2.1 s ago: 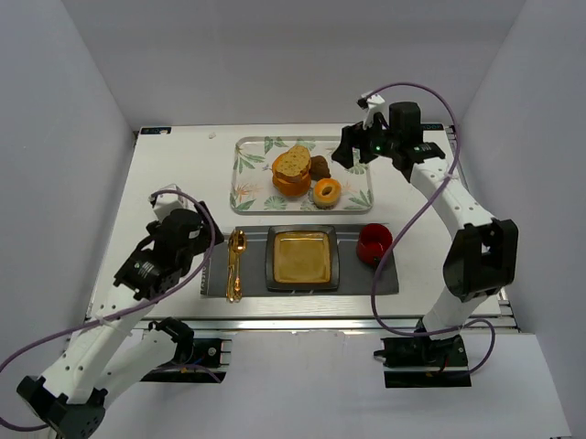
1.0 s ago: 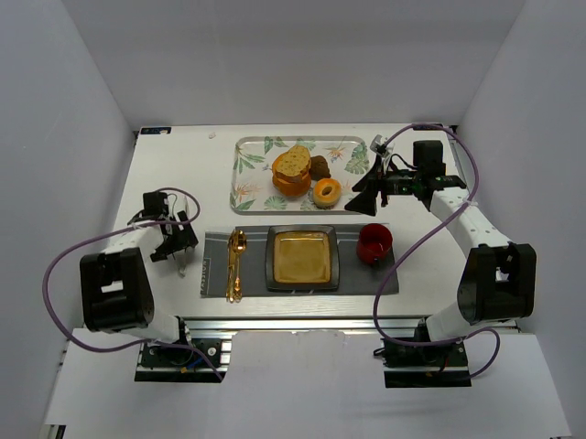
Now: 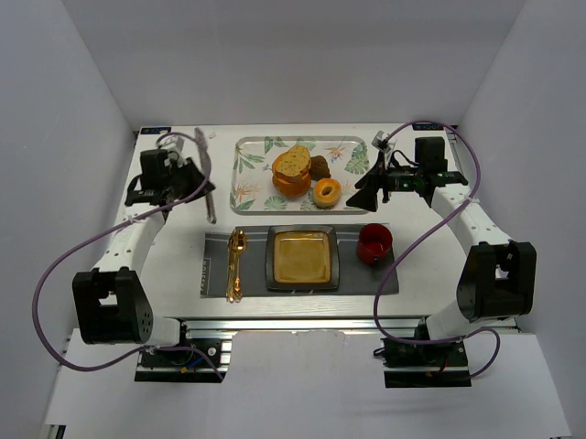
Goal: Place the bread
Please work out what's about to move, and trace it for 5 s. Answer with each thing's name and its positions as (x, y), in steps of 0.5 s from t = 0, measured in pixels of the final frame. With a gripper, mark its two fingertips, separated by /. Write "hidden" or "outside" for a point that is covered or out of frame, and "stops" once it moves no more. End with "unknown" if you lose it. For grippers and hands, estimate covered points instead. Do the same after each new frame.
metal tongs: (205, 176) (254, 169) (261, 176) (262, 180) (263, 208) (275, 258) (265, 233) (243, 180) (253, 179) (256, 182) (255, 211)
seeded bread slice: (293, 163) (293, 163) (294, 161) (296, 163) (305, 187) (317, 256) stops
round orange bread: (291, 174) (291, 174) (291, 174) (291, 174) (291, 174) (291, 174) (291, 174) (291, 174) (293, 174) (294, 176) (299, 201)
robot's left gripper: (209, 189)/(214, 187) (248, 179)/(258, 176) (252, 184)/(264, 183) (259, 188)/(263, 188) (258, 213)/(261, 213) (269, 267)/(275, 268) (259, 239)/(270, 241) (235, 189)/(246, 186) (250, 190)/(258, 187) (254, 194)/(258, 192) (252, 212)/(254, 211)

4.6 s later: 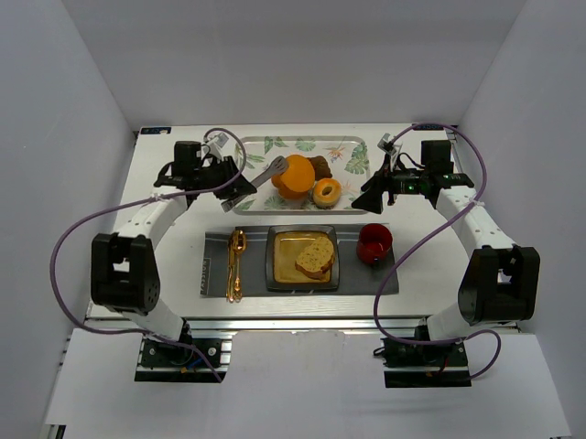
metal tongs: (255, 183) (254, 222) (252, 239) (238, 226) (247, 191) (267, 170) (285, 178) (289, 177) (277, 162) (255, 215) (248, 279)
round orange bread: (294, 177) (300, 210) (299, 224) stops
brown croissant: (317, 168) (317, 168) (317, 168) (317, 168) (317, 168) (317, 168) (317, 168) (317, 165) (306, 143) (292, 182) (289, 243)
robot's left gripper: (253, 191)/(256, 190) (253, 238)/(255, 237) (248, 252)/(255, 249) (233, 233)/(242, 229) (237, 206)/(245, 202) (268, 183)/(274, 173) (281, 188)/(287, 177) (286, 189)/(290, 180) (282, 173)/(283, 168) (248, 223)/(250, 222) (244, 299)/(246, 298)
robot's right gripper: (351, 204)/(360, 189) (351, 204)/(360, 189) (351, 205)/(360, 191) (351, 205)/(360, 191) (351, 205)/(360, 191) (351, 209)/(360, 195) (350, 210)/(359, 196) (351, 210)/(360, 196) (352, 210)/(361, 196) (353, 214)/(361, 199) (353, 216)/(361, 201)

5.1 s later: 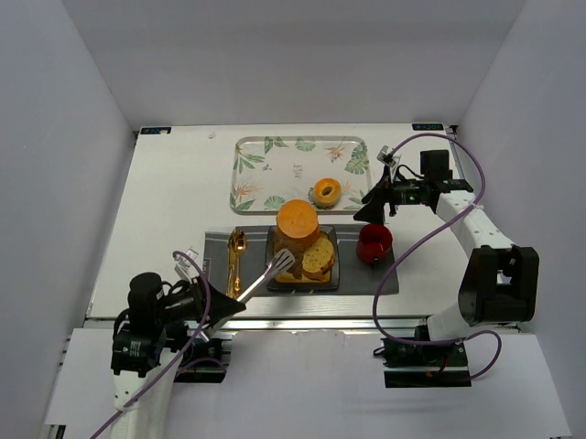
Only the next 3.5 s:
metal tongs: (248, 294) (242, 295) (245, 291) (238, 287) (218, 270) (198, 228) (195, 221) (193, 226)
brown croissant: (288, 259) (278, 264) stops
robot's left gripper: (243, 306)/(245, 305) (240, 308)/(243, 304) (239, 305)/(245, 298) (234, 305)/(243, 298) (222, 286)/(226, 282) (199, 237)/(202, 235) (187, 225)/(197, 226) (175, 236)/(202, 237)

